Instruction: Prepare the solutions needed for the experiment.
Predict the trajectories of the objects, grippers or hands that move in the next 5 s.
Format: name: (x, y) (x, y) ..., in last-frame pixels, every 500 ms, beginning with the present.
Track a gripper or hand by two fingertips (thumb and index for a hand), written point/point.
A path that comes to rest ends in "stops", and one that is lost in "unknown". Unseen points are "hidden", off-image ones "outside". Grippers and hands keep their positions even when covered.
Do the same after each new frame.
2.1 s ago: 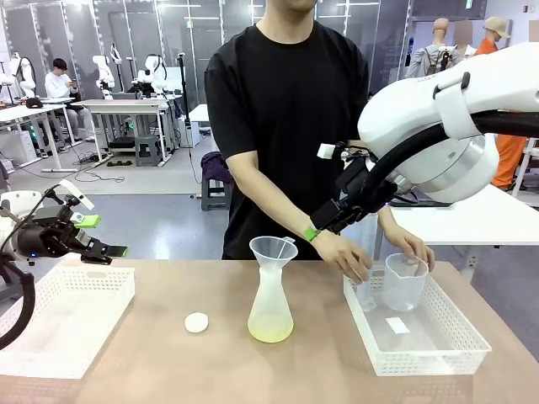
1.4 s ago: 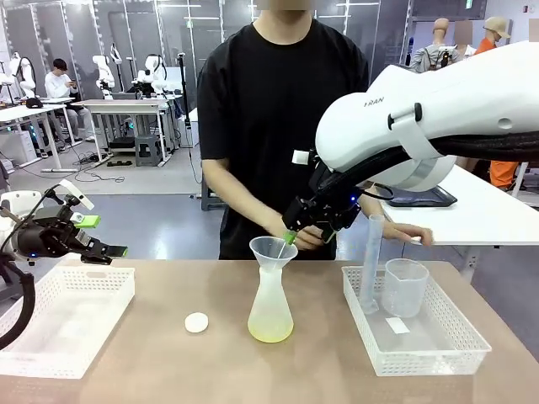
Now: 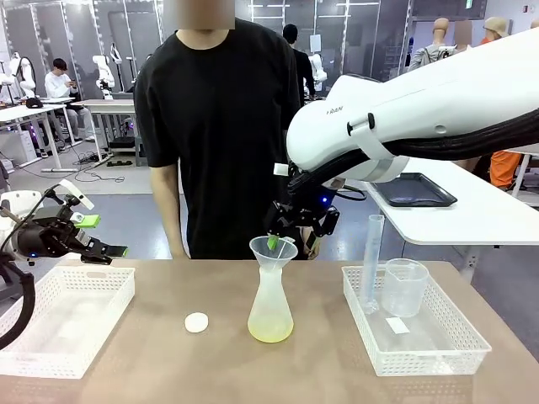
clear plastic funnel: (273, 260) (273, 260) (273, 260) (271, 260) (269, 259) (268, 257) (267, 245) (269, 227) (277, 218) (298, 216) (338, 216)
robot's right gripper: (307, 248)/(272, 247) (309, 253)/(273, 250) (302, 259)/(276, 256) (291, 259)/(283, 258) (287, 257)/(284, 256) (285, 256)/(282, 255) (283, 242)/(280, 241) (286, 226)/(283, 225) (293, 217)/(290, 216) (313, 213)/(311, 212) (356, 217)/(354, 216)

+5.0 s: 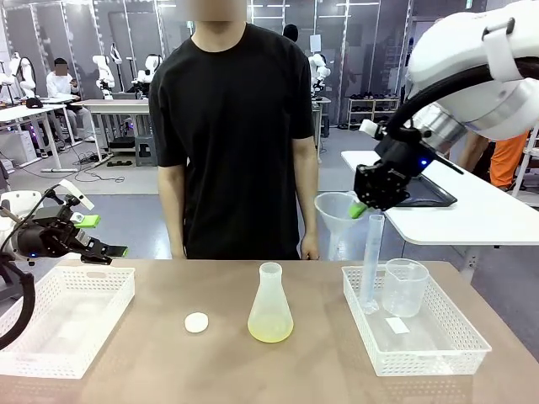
clear plastic funnel: (338, 216) (371, 228) (392, 242) (407, 273) (403, 305) (394, 333) (391, 325) (384, 314) stops
conical flask with yellow liquid: (270, 306) (270, 306) (270, 306) (270, 306) (266, 302) (256, 287) (250, 275) (253, 266) (259, 251) (262, 248) (256, 244)
white screw cap: (196, 322) (196, 322) (196, 322) (196, 322) (196, 322) (196, 322) (196, 322) (196, 322) (196, 322) (214, 282) (250, 203)
hand on the left: (187, 269)/(181, 282) (188, 269)/(182, 282) (190, 264)/(183, 278) (241, 242)/(232, 257) (262, 261)/(264, 288) (250, 248)/(256, 272) (244, 234)/(253, 259) (247, 226)/(256, 247) (239, 239)/(242, 258) (220, 275)/(212, 291) (243, 200)/(248, 209)
hand on the right: (303, 257)/(308, 264) (303, 257)/(308, 264) (305, 257)/(310, 264) (307, 257)/(312, 265) (311, 256)/(318, 263) (312, 257)/(319, 263) (306, 249)/(310, 255) (287, 231)/(286, 242) (264, 220)/(264, 239) (256, 224)/(267, 236) (260, 214)/(257, 232)
robot's right gripper: (356, 217)/(354, 216) (393, 228)/(390, 227) (408, 242)/(405, 241) (425, 271)/(422, 270) (426, 291)/(423, 290) (428, 301)/(413, 297) (431, 302)/(412, 297) (432, 301)/(412, 297) (421, 298)/(403, 289) (402, 277)/(393, 258) (396, 259)/(393, 235)

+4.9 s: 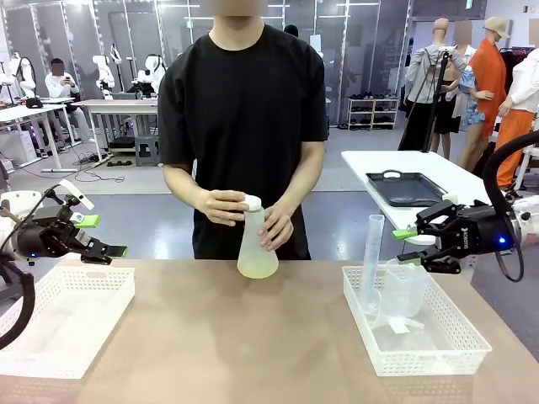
conical flask with yellow liquid: (257, 245) (252, 242) (254, 243) (255, 256) (247, 286) (238, 309) stops
white screw cap: (251, 202) (248, 207) (249, 209) (249, 222) (242, 250) (237, 273) stops
hand on the left: (244, 199)/(248, 207) (243, 198)/(245, 210) (253, 190)/(247, 205) (250, 216)/(248, 230) (250, 243)/(235, 260) (248, 263)/(228, 278) (243, 250)/(243, 253) (262, 248)/(269, 249) (295, 254)/(302, 259) (342, 275)/(353, 288) (401, 334)/(415, 357)
hand on the right: (262, 215)/(259, 233) (256, 211)/(251, 229) (259, 212)/(254, 231) (261, 221)/(261, 237) (276, 237)/(282, 247) (307, 243)/(309, 250) (305, 238)/(309, 245) (315, 234)/(318, 241) (333, 230)/(334, 237) (355, 236)/(355, 243) (355, 258)/(365, 267)
robot's left gripper: (99, 223)/(125, 250) (99, 223)/(125, 250) (99, 223)/(125, 250) (99, 223)/(125, 250) (99, 223)/(125, 250) (99, 223)/(125, 250) (100, 223)/(125, 250) (117, 237)/(132, 264) (128, 247)/(136, 271) (131, 252)/(138, 272) (139, 290)/(147, 283)

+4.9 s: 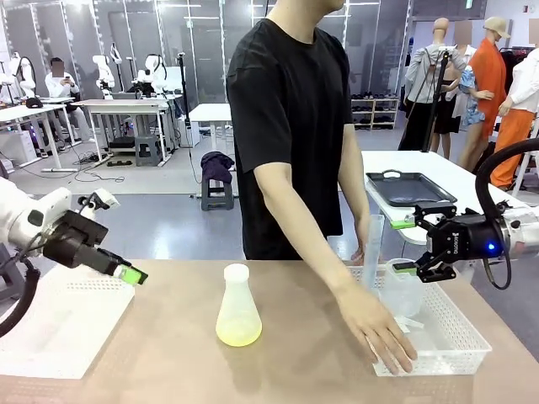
clear plastic funnel: (383, 313) (383, 311) (382, 251) (388, 193) (397, 181) (400, 183) (404, 186) stops
white perforated basket: (413, 322) (412, 318) (399, 254) (397, 191) (404, 178) (406, 181) (409, 184) stops
clear graduated cylinder: (371, 265) (370, 263) (372, 211) (372, 163) (386, 154) (389, 157) (392, 160) stops
clear plastic beaker: (404, 288) (403, 285) (401, 233) (394, 180) (406, 166) (408, 169) (410, 172) stops
hand on the left: (402, 332)/(416, 358) (399, 338)/(410, 353) (380, 259)/(387, 269) (389, 194)/(393, 201) (402, 179)/(404, 186) (410, 182)/(405, 191) (418, 185)/(406, 196) (420, 185)/(405, 197) (421, 184)/(404, 197) (424, 186)/(409, 197) (427, 187)/(418, 196)
hand on the right: (354, 258)/(361, 266) (362, 260)/(378, 271) (363, 213)/(377, 224) (366, 166)/(378, 171) (379, 157)/(390, 163) (381, 160)/(392, 166) (383, 163)/(394, 169) stops
robot's left gripper: (139, 281)/(146, 279) (144, 305)/(153, 285) (142, 304)/(150, 286) (157, 309)/(172, 277) (161, 311)/(177, 279) (186, 307)/(199, 276) (210, 306)/(223, 280) (210, 302)/(226, 279) (212, 297)/(230, 277) (216, 300)/(235, 280) (227, 302)/(246, 282)

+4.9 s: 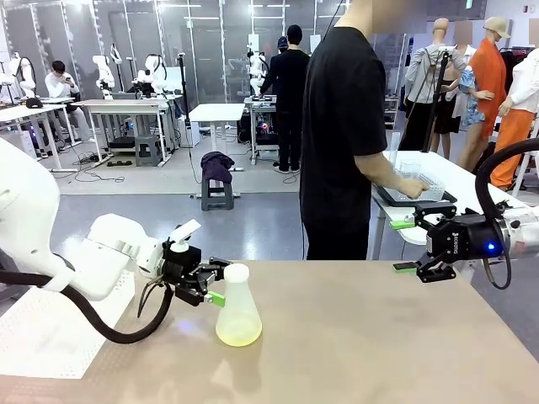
conical flask with yellow liquid: (238, 309) (238, 309) (238, 309) (235, 305) (231, 301) (216, 292) (156, 266) (96, 240) (70, 243) (68, 265) (69, 284)
white screw cap: (237, 273) (237, 273) (237, 273) (235, 269) (233, 263) (218, 254) (153, 227) (88, 201) (61, 204) (58, 227) (57, 248)
robot's left gripper: (224, 301)/(243, 281) (237, 306)/(256, 286) (244, 306)/(261, 288) (248, 299)/(258, 288) (253, 292)/(257, 287) (244, 276)/(249, 271) (189, 235)/(196, 230) (114, 205)/(120, 199) (72, 222)/(78, 217) (72, 244)/(78, 239) (80, 262)/(85, 257)

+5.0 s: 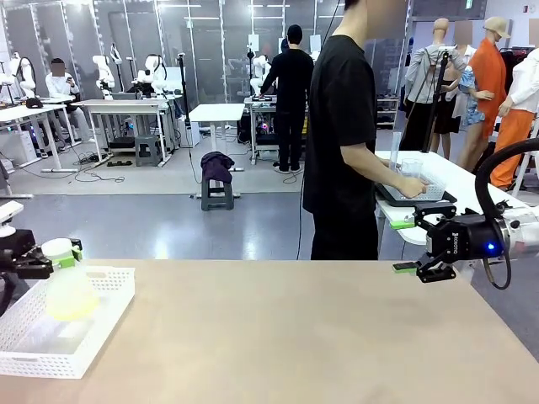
conical flask with yellow liquid: (69, 284) (72, 288) (74, 292) (75, 293) stops
white screw cap: (57, 248) (60, 253) (63, 257) (65, 259) stops
robot's left gripper: (80, 262)/(85, 257) (82, 269)/(88, 263) (85, 272)/(90, 267) (85, 275)/(92, 268) (76, 279)/(91, 265) (64, 283)/(85, 264) (63, 283)/(85, 264) (63, 283)/(85, 264) (42, 282)/(62, 262) (3, 282)/(27, 267) outside/(3, 264)

